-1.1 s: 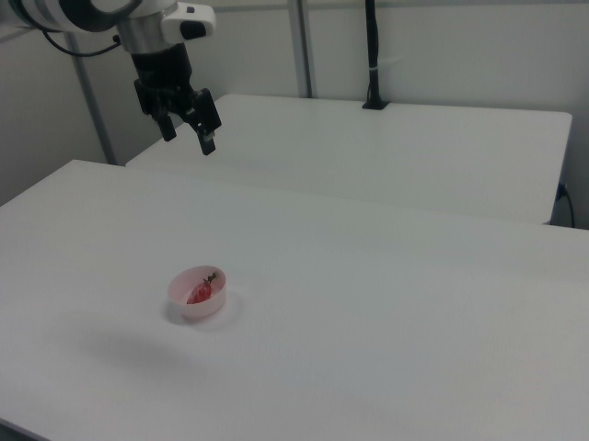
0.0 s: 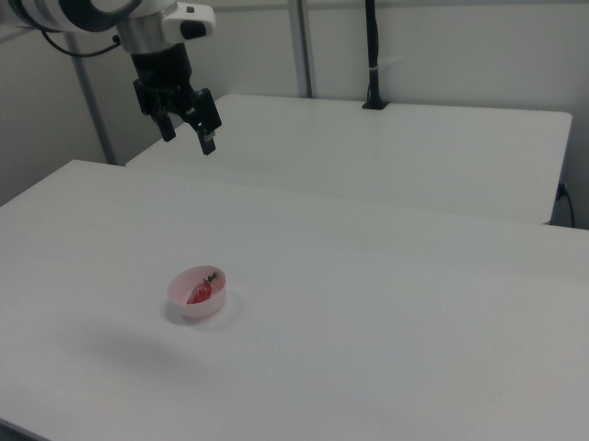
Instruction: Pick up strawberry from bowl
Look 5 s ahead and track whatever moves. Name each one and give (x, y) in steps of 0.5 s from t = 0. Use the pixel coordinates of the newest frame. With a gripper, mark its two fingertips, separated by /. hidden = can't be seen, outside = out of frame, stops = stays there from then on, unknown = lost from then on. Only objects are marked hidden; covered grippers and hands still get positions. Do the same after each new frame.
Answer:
red strawberry: (200, 293) (200, 293) (200, 293) (200, 293) (200, 293) (200, 293) (200, 293) (200, 287) (216, 279) (253, 274) (272, 283)
gripper: (209, 151)/(173, 140) (219, 162)/(174, 157) (217, 226)/(176, 221) (208, 265)/(184, 260) (199, 279)/(180, 273) (205, 287)/(187, 280) (215, 293)/(194, 286) (212, 296)/(200, 292) (225, 266)/(213, 262) (268, 264)/(253, 261) (291, 288)/(275, 287)

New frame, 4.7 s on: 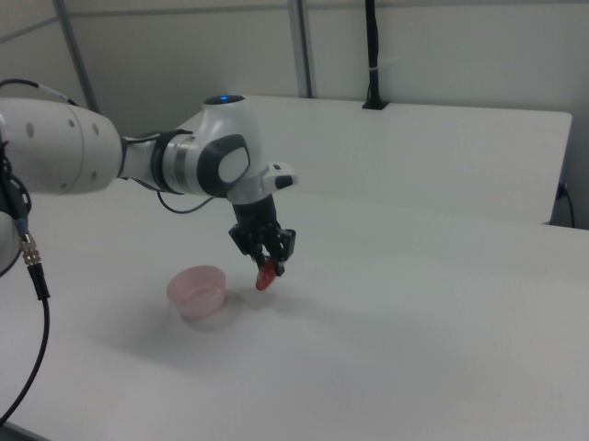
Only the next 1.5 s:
red strawberry: (267, 273) (276, 289) (280, 296) (280, 296)
gripper: (281, 274)/(266, 272) (297, 292)/(272, 290) (302, 260)/(268, 254) (246, 202)/(214, 192)

